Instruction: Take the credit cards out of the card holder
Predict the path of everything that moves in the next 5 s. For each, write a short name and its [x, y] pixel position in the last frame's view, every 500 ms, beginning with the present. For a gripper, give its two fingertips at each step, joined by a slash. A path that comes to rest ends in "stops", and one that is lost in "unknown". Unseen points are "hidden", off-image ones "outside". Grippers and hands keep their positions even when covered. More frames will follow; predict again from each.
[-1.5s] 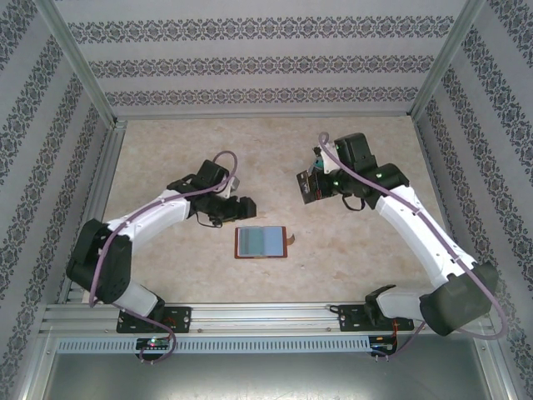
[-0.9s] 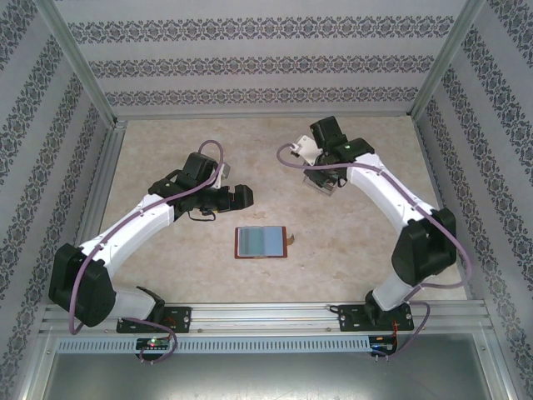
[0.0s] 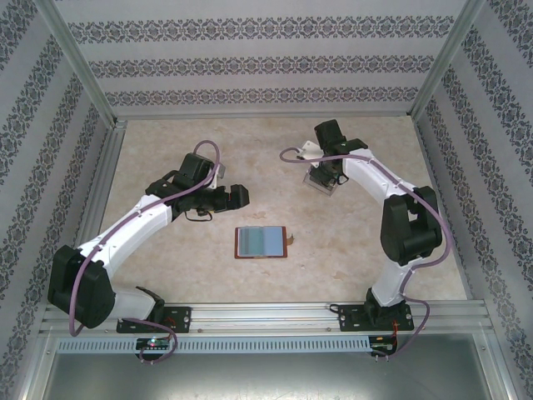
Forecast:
robot's left gripper: [221, 206]/[246, 201] [220, 207]/[245, 202] [219, 208]/[245, 202] [221, 215]/[243, 210] [233, 226]/[242, 223] [239, 236]/[246, 234] [240, 240]/[247, 238] [237, 240]/[244, 238] [239, 241]/[248, 238] [243, 240]/[258, 234] [242, 239]/[264, 230]
robot's right gripper: [321, 172]/[322, 172] [321, 177]/[321, 176] [321, 178]/[325, 173] [321, 170]/[325, 167] [293, 221]/[298, 220] [282, 245]/[288, 244] stops

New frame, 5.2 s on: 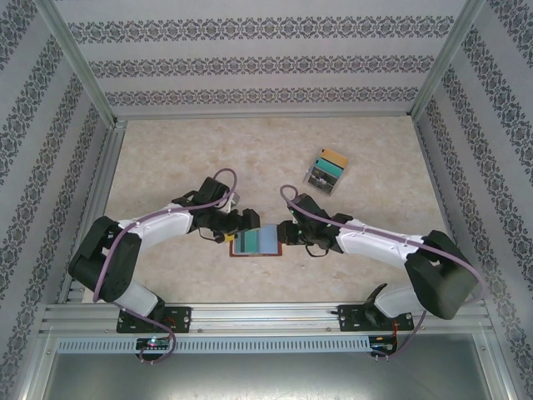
teal card with black stripe: [248, 239] [249, 239] [249, 239] [249, 239] [250, 239] [253, 238] [252, 238] [269, 234] [287, 215] hidden hidden
robot's left gripper: [238, 236]/[259, 228] [238, 238]/[240, 238] [238, 241]/[239, 241] [238, 241]/[239, 241] [239, 241]/[239, 241] [239, 241]/[239, 241] [240, 240]/[240, 240] [239, 240]/[240, 240] [238, 239]/[238, 239] [228, 221]/[252, 215] [223, 219]/[248, 214]
robot's right gripper: [280, 234]/[288, 234] [260, 236]/[264, 237] [255, 240]/[258, 240] [255, 240]/[259, 241] [257, 240]/[258, 240] [262, 238]/[264, 238] [258, 238]/[259, 239] [276, 234]/[276, 234] [292, 215]/[292, 215] [316, 177]/[316, 177] [323, 168]/[324, 167]

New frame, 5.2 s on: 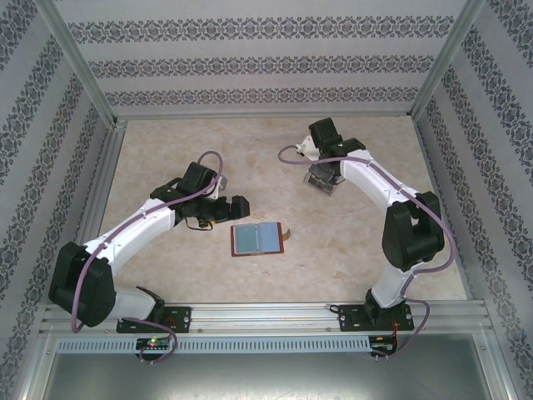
robot's left gripper: [222, 219]/[247, 213] [220, 218]/[245, 212] [219, 217]/[244, 211] [218, 218]/[243, 212] [218, 220]/[243, 213] [217, 222]/[242, 215] [217, 222]/[242, 215] [217, 221]/[241, 214] [215, 224]/[240, 217] [215, 226]/[239, 218] [228, 235]/[239, 230]
robot's right gripper: [326, 165]/[327, 165] [328, 168]/[328, 167] [328, 168]/[328, 167] [331, 164]/[332, 164] [335, 166]/[336, 166] [333, 161]/[333, 161] [331, 165]/[331, 165] [334, 167]/[334, 166] [338, 163]/[342, 159] [338, 157]/[343, 153] [298, 202]/[302, 200]

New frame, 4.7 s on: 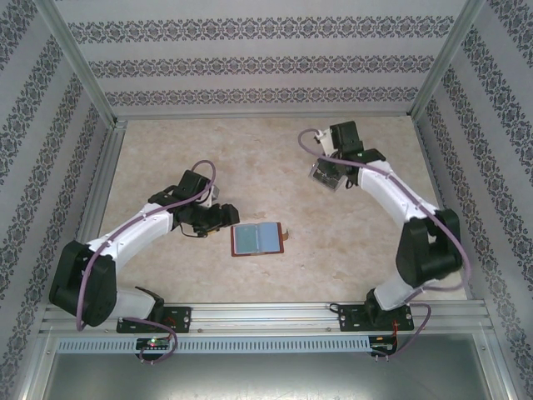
robot's left gripper: [219, 229]/[237, 222] [232, 236]/[242, 232] [234, 238]/[244, 234] [236, 240]/[246, 236] [234, 240]/[244, 236] [236, 240]/[246, 236] [243, 238]/[254, 233] [255, 232]/[266, 227] [262, 231]/[272, 226] [257, 224]/[264, 220] [238, 225]/[244, 222]
robot's right gripper: [327, 162]/[333, 159] [284, 227]/[288, 225] [277, 240]/[282, 239] [273, 238]/[277, 238] [273, 238]/[277, 238] [271, 238]/[276, 237] [269, 237]/[274, 236] [273, 238]/[279, 237] [282, 231]/[289, 232] [279, 228]/[282, 228] [257, 226]/[262, 226]

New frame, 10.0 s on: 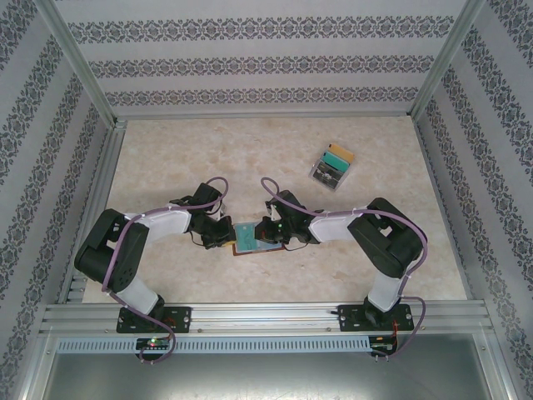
teal credit card: [247, 238] [249, 237] [252, 237] [252, 237] [250, 237] [262, 233] [277, 223] [296, 200] [315, 171] hidden hidden
robot's left gripper: [235, 242]/[235, 242] [235, 242]/[235, 242] [235, 235]/[235, 235] [241, 240]/[241, 240] [241, 240]/[241, 240] [241, 241]/[241, 240] [240, 239]/[240, 239] [240, 221]/[249, 218] [227, 211]/[251, 204] stops
robot's right gripper: [254, 237]/[255, 237] [260, 235]/[260, 235] [261, 235]/[261, 235] [259, 235]/[262, 236] [257, 235]/[257, 236] [267, 232]/[267, 232] [283, 221]/[283, 221] [300, 204]/[301, 204] [321, 165]/[321, 165] [327, 158]/[328, 158] [332, 157]/[332, 157]

